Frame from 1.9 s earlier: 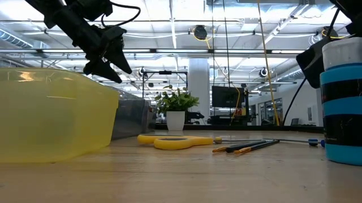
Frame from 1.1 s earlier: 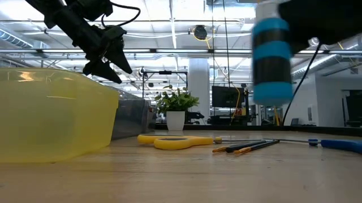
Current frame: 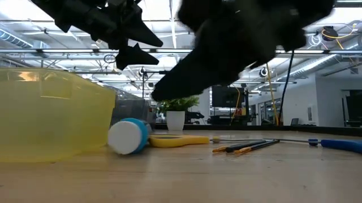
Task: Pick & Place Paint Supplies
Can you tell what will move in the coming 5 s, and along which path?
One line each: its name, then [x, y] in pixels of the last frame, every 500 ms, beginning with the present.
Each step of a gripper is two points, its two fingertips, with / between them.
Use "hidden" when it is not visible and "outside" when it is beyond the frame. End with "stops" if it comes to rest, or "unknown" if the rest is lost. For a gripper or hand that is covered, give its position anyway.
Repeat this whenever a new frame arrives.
blue paint bottle: [130, 136] [132, 136] [137, 135] [149, 124] [183, 72] [189, 34] [189, 36] [183, 41] [162, 62] [140, 83] hidden
yellow-handled scissors: [180, 140] [181, 140] [215, 139] [242, 139] stops
black paintbrush with gold ferrule: [257, 147] [257, 147] [268, 148] [280, 149] [288, 149] stops
black paintbrush with gold ferrule: [238, 147] [238, 147] [250, 148] [260, 148] stops
black paintbrush with silver ferrule: [248, 146] [248, 146] [260, 147] [270, 147] [272, 148] [269, 148] stops
robot's left gripper: [160, 62]/[163, 44] [160, 61]/[162, 42] [160, 61]/[162, 42] [160, 61]/[162, 43] [164, 39]/[160, 17] [168, 36]/[167, 17] [176, 37]/[176, 17] [177, 30]/[177, 21] [148, 30]/[149, 23] [132, 70]/[136, 67] [133, 95]/[137, 93]
robot's right gripper: [152, 95]/[150, 101] [153, 115]/[132, 109] [172, 164]/[146, 146] [173, 158]/[166, 153] [201, 83]/[200, 82] [192, 46]/[192, 49] [191, 47]/[192, 49] [191, 47]/[192, 50] [200, 36]/[201, 44] [201, 40]/[202, 47] [202, 42]/[203, 49]

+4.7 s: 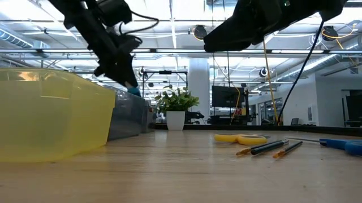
blue-handled scissors: [340, 145] [340, 145] [340, 145] [340, 145] [340, 145] [340, 145] [341, 147] [340, 147] [340, 147] [343, 146] [352, 145]
black paintbrush with gold ferrule: [288, 149] [288, 149] [288, 149] [288, 149] [288, 149] [288, 149] [288, 149] [288, 149] [288, 149] [293, 150] [305, 151]
robot's left gripper: [133, 87]/[137, 85] [134, 97]/[138, 95] [138, 102]/[144, 100] [138, 97]/[151, 88] [146, 65]/[152, 45] [141, 28]/outside [142, 33]/[142, 9] [144, 36]/[144, 13] stops
robot's right gripper: [202, 42]/[203, 49] [201, 40]/[202, 47] [201, 41]/[202, 48] [202, 43]/[203, 50] [213, 48]/[210, 59] outside outside [282, 47]/[265, 56] [291, 151]/[259, 143] [291, 181]/[276, 175] [288, 191]/[288, 191]

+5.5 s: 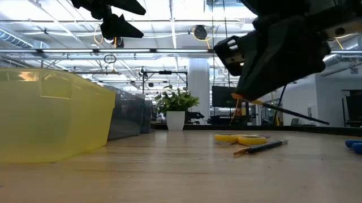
black paintbrush with gold ferrule: [280, 109] [251, 41] [247, 14] [244, 3] [243, 5] [244, 6] hidden hidden hidden hidden hidden
robot's left gripper: [144, 35]/[146, 13] [144, 48]/[149, 24] [183, 22]/outside [189, 9]/outside outside outside outside outside outside [18, 61]/outside outside
robot's right gripper: [240, 109]/[240, 109] outside outside outside outside outside outside outside outside outside outside

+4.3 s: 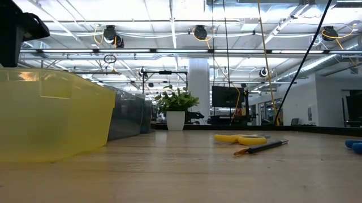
yellow-handled scissors: [242, 139] [242, 139] [242, 139] [242, 139] [242, 139] [240, 139] [232, 138] [229, 138] stops
blue-handled scissors: [355, 146] [355, 146] [355, 146] [355, 146] [352, 146] [329, 142] [292, 126] [281, 130] [284, 138] [280, 122] [271, 96]
black paintbrush with gold ferrule: [256, 148] [256, 148] [256, 148] [256, 148] [256, 148] [264, 149] [275, 149] [282, 150] stops
black paintbrush with silver ferrule: [267, 147] [267, 147] [267, 147] [267, 147] [267, 147] [270, 147] [284, 147] [291, 147] [293, 147] [298, 146] [305, 146]
robot's left gripper: [10, 68]/outside outside [195, 32]/[191, 12] [194, 47]/[193, 31] [195, 54]/[196, 40] [197, 60]/[200, 48] stops
robot's right gripper: outside outside outside [243, 52]/[232, 58] outside outside [287, 126]/[275, 124] [278, 120]/[276, 119] [278, 84]/[260, 91] [280, 151]/[257, 144] [281, 152]/[268, 147]

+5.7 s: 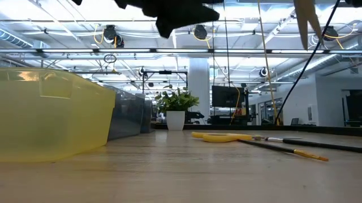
blue-handled scissors: [305, 8] [274, 14] [260, 17] [241, 18] [197, 11] [132, 17] [109, 42] [107, 63] [107, 80] hidden hidden
robot's left gripper: [219, 16]/outside outside outside outside outside outside [116, 29]/[117, 27] [107, 56]/[110, 55] [107, 73]/[110, 72] [104, 74]/[115, 71] [130, 41]/[140, 29]
robot's right gripper: outside outside outside outside outside outside outside outside outside outside [221, 69]/[215, 71]

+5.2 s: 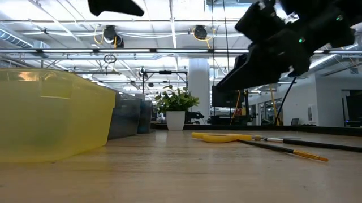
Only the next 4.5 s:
yellow-handled scissors: [229, 138] [228, 138] [221, 137] [213, 100] [213, 54] [176, 117] [154, 142] [154, 143] [152, 143] [149, 143]
black paintbrush with gold ferrule: [283, 149] [285, 150] [290, 151] [289, 152] [288, 152] [227, 149] [199, 149] [199, 149] [199, 148] [198, 146]
black paintbrush with silver ferrule: [315, 145] [315, 145] [318, 146] [318, 149] [318, 149] [318, 149] [342, 150] [353, 157] [357, 162] hidden
robot's left gripper: [144, 14]/outside [147, 15]/outside [146, 17]/outside [146, 17]/outside [155, 27]/[162, 13] [215, 15]/outside [211, 27]/[218, 8] outside outside outside
robot's right gripper: [217, 92]/[214, 91] [206, 145]/[203, 136] [226, 163]/[224, 160] [202, 122]/[201, 121] outside outside outside [167, 80]/[160, 88] [122, 128]/[121, 122] [114, 155]/[115, 148]

